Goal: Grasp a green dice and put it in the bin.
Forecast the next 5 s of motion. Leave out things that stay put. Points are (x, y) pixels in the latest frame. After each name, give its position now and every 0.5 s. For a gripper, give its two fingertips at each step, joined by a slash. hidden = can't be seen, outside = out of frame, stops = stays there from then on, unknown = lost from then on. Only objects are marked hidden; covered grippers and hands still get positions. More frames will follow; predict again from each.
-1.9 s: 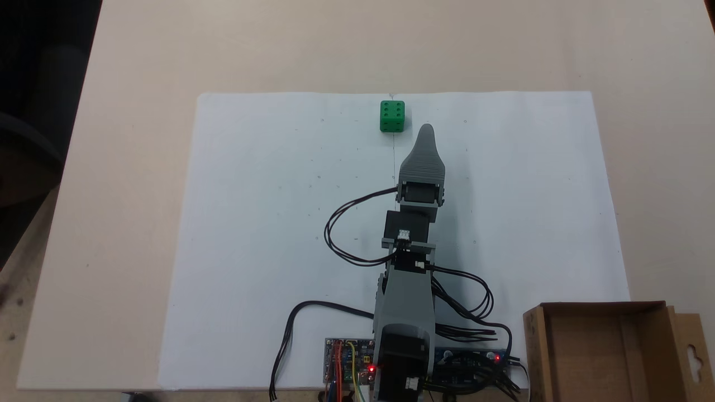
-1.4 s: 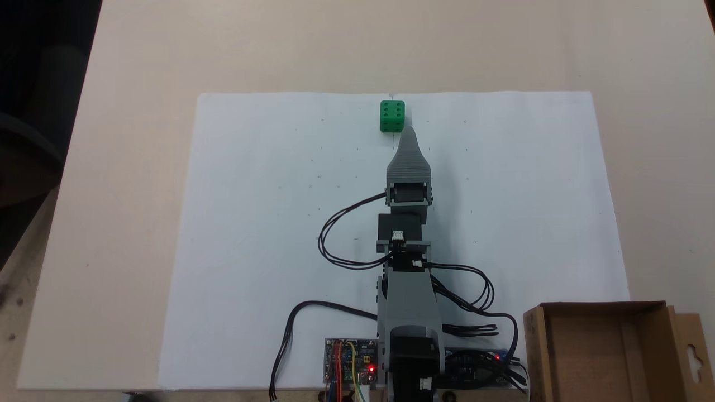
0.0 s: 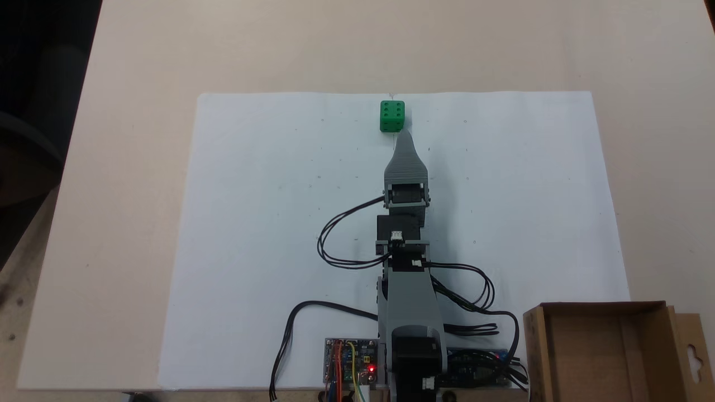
gripper: (406, 132)/(404, 151) (405, 125)/(403, 156) (405, 119)/(404, 157) (404, 110)/(403, 149) (405, 86)/(402, 123) (406, 73)/(402, 109) (404, 69)/(400, 104) (400, 80)/(397, 112) (398, 84)/(395, 116) (395, 87)/(392, 118) (391, 93)/(389, 123)

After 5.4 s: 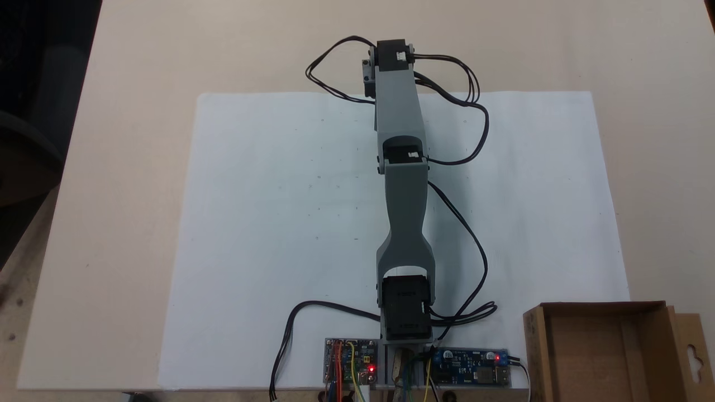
green dice: hidden hidden hidden hidden (392, 118) (394, 119) (407, 113) hidden hidden hidden hidden
gripper: (390, 91)/(388, 121) (391, 95)/(388, 124) (392, 99)/(390, 126) (394, 100)/(391, 127) (397, 104)/(395, 127) (399, 109)/(397, 124) (412, 98)/(409, 114) (531, 83)/(517, 101) (659, 196)/(634, 207) (689, 306)/(662, 312) (662, 351)/(638, 356)

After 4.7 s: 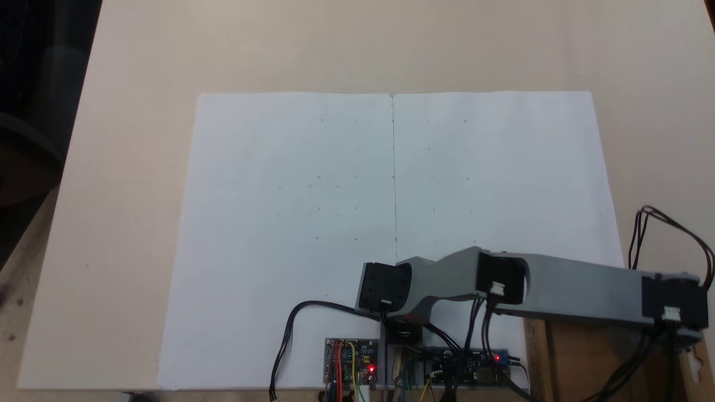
gripper: (678, 334)/(652, 339) (649, 349)/(625, 355) (666, 347)/(622, 356) outside/(690, 272) (590, 90)/(563, 126) (440, 110)/(432, 147) (415, 126)/(412, 159) (410, 140)/(408, 167) (406, 132)/(404, 151) stops

